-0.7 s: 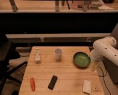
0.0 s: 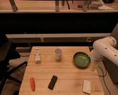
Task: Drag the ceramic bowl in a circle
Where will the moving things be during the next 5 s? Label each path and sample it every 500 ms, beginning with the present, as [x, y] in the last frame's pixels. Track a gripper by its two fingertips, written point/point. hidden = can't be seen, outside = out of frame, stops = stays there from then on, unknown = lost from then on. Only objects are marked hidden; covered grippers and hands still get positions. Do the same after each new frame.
robot's right gripper: [92, 69]/[88, 56] [92, 69]/[88, 56] [92, 69]/[88, 56] [89, 68]/[86, 55] [89, 69]/[85, 56] [87, 70]/[84, 57] [85, 70]/[83, 57] [85, 70]/[82, 58] [84, 71]/[82, 59] [83, 70]/[81, 59] [82, 70]/[80, 58]

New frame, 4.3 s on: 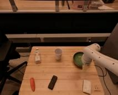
robot's right gripper: [83, 70]/[81, 59] [83, 70]/[81, 59] [82, 68]/[80, 60] [80, 69]/[79, 58] [79, 69]/[78, 58] [80, 69]/[78, 59] [81, 69]/[79, 59] [80, 68]/[78, 61] [79, 65]/[79, 64] [77, 66]/[77, 65] [79, 69]/[77, 64]

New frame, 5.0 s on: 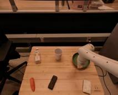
robot's right gripper: [79, 69]/[77, 64] [78, 69]/[77, 64] [78, 68]/[77, 66] [78, 68]/[78, 67] [79, 68]/[79, 67] [78, 68]/[78, 67] [79, 68]/[78, 67] [79, 68]/[78, 67] [79, 69]/[79, 67] [80, 68]/[80, 67] [77, 68]/[77, 66]

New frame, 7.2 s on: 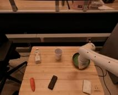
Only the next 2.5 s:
robot's right gripper: [81, 71]/[78, 62] [84, 72]/[81, 60] [85, 72]/[82, 61] [84, 74]/[81, 63] [83, 72]/[81, 66] [82, 69]/[82, 68]

